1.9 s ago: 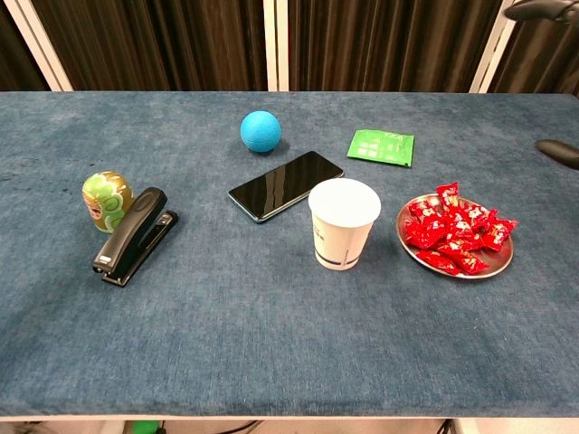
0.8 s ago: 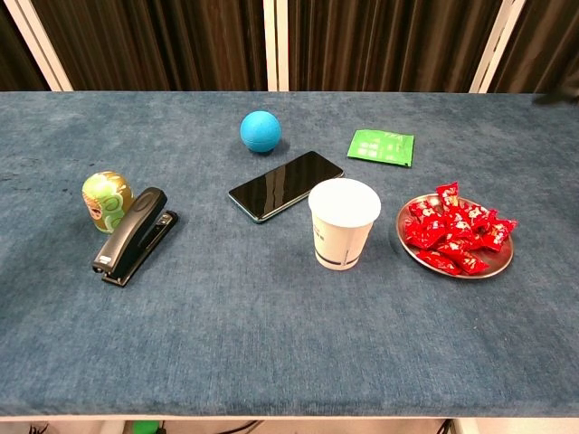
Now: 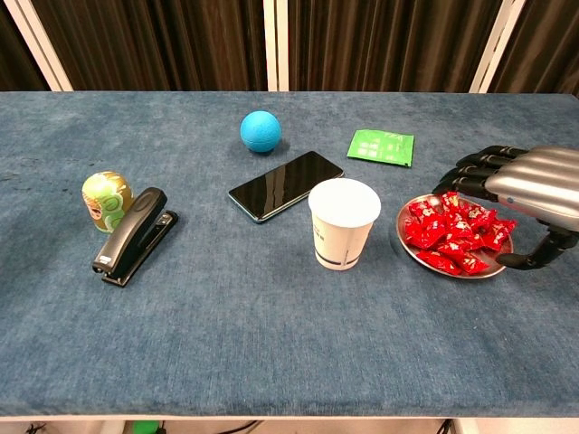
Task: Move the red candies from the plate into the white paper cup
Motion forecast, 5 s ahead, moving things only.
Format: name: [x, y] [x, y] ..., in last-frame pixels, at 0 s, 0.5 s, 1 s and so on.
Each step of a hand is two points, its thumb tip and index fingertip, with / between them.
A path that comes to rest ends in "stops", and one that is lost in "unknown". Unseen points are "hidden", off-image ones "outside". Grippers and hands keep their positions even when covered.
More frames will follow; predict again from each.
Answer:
red wrapped candy: [458, 224] [459, 226] [462, 227] [468, 228] [466, 227] [463, 225] [461, 220] [467, 206] [465, 179] [443, 138] [382, 154]
red wrapped candy: [498, 233] [498, 233] [498, 233] [499, 233] [496, 233] [496, 232] [495, 238] [493, 247] [495, 240] stops
red wrapped candy: [464, 242] [464, 243] [464, 244] [464, 244] [465, 244] [470, 242] [478, 242] [487, 243] stops
silver and black robot hand: [498, 259]/[434, 192] [483, 263]/[432, 212] [478, 259]/[441, 218] [474, 256]/[451, 222] [475, 252]/[461, 222] [469, 243]/[466, 217] [468, 233]/[474, 212] [478, 216]/[491, 203] [480, 186]/[498, 179] [461, 145]/[481, 139] [400, 159]/[420, 152]

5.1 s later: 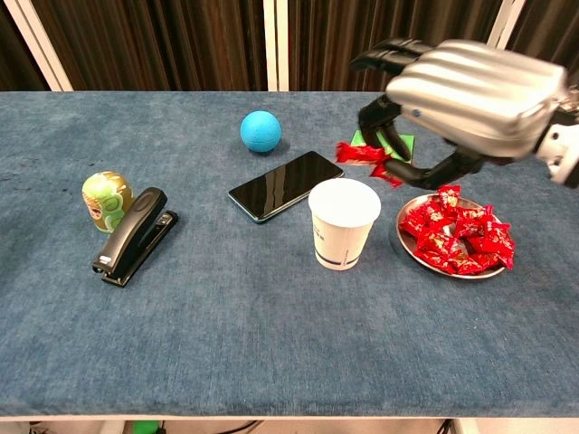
red wrapped candy: [368, 160] [347, 175] [341, 187] [349, 197] [345, 230] stops
silver and black robot hand: [385, 165]/[406, 157] [363, 179]/[384, 171] [359, 189]/[372, 180] [366, 194]/[364, 183] [365, 195]/[345, 178] [417, 164]/[371, 115] [511, 196]/[469, 151] [520, 241]/[479, 204] [506, 247]/[471, 216] [507, 247]/[486, 226] [508, 241]/[495, 221]

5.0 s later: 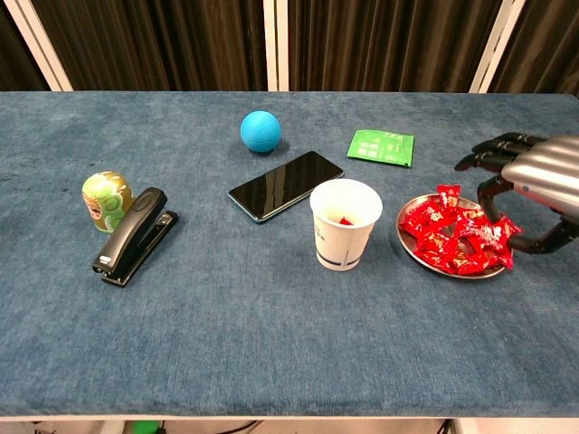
red wrapped candy: [497, 233] [452, 166] [366, 184] [331, 224] stops
silver and black robot hand: [508, 241]/[495, 221] [462, 175]/[450, 153] [377, 191]/[361, 170] [361, 193]/[307, 149] [453, 181]/[416, 147] [497, 219]/[472, 196] [497, 231]/[474, 210] [485, 239]/[463, 218] [480, 238]/[459, 218] [479, 235]/[459, 216] [473, 238]/[461, 221]

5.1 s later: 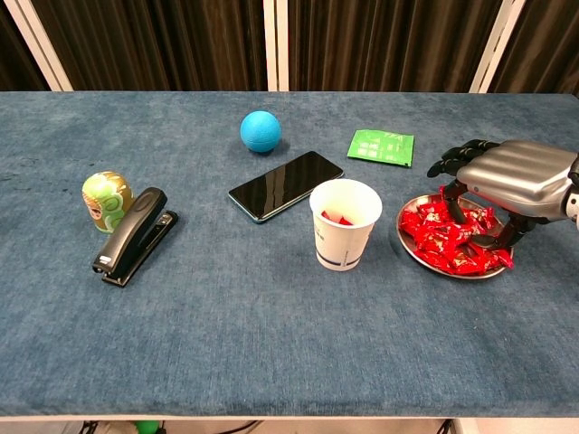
red wrapped candy: [461, 232] [457, 212] [435, 172] [367, 177] [348, 217] [352, 222] stops
red wrapped candy: [487, 250] [489, 247] [493, 243] [493, 243] [493, 243] [493, 243] [492, 243] [491, 243] [492, 243] [491, 242] [468, 199]
silver and black robot hand: [471, 239]/[461, 222] [466, 219]/[465, 203] [441, 181]/[441, 164] [376, 181]/[369, 163] [380, 197]/[349, 172] [455, 199]/[425, 173] [504, 231]/[475, 208] [506, 247]/[479, 226] [500, 251]/[478, 231] [495, 250]/[483, 234] [473, 209]/[461, 190]

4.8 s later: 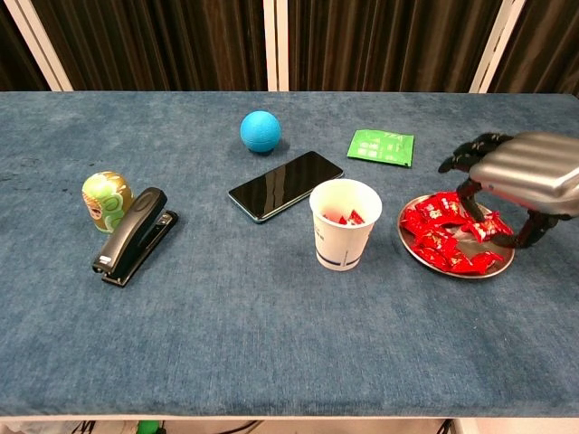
red wrapped candy: [486, 227] [442, 156] [370, 183] [345, 211] stops
red wrapped candy: [480, 222] [480, 222] [480, 222] [480, 222] [480, 222] [480, 222] [480, 222] [483, 226] [478, 213] [409, 166] [361, 183]
silver and black robot hand: [492, 238]/[480, 220] [444, 165]/[432, 145] [373, 192]/[360, 172] [385, 183]/[335, 137] [474, 184]/[437, 144] [505, 224]/[479, 199] [493, 232]/[473, 209] [488, 236]/[475, 217] [483, 221]/[476, 204] [413, 174]/[407, 154] [368, 186]/[350, 166]

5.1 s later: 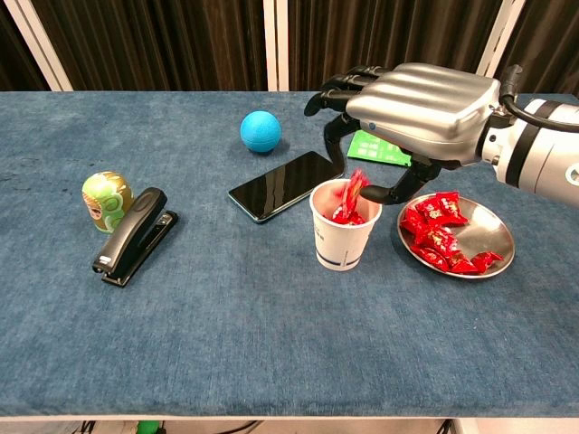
red wrapped candy: [353, 190] [353, 211] [354, 220] stops
red wrapped candy: [432, 211] [432, 211] [432, 211] [433, 211] [438, 215] [451, 222] [453, 223] [452, 218] [430, 184] [383, 178] [357, 187]
silver and black robot hand: [361, 192]/[340, 172] [422, 181]/[393, 154] [457, 202]/[425, 174] [460, 221]/[429, 195] [455, 230]/[426, 206] [464, 236]/[440, 212] [465, 236]/[443, 213] [460, 227]/[443, 210] [437, 194]/[419, 175] [389, 188]/[370, 170] [363, 201]/[344, 181]

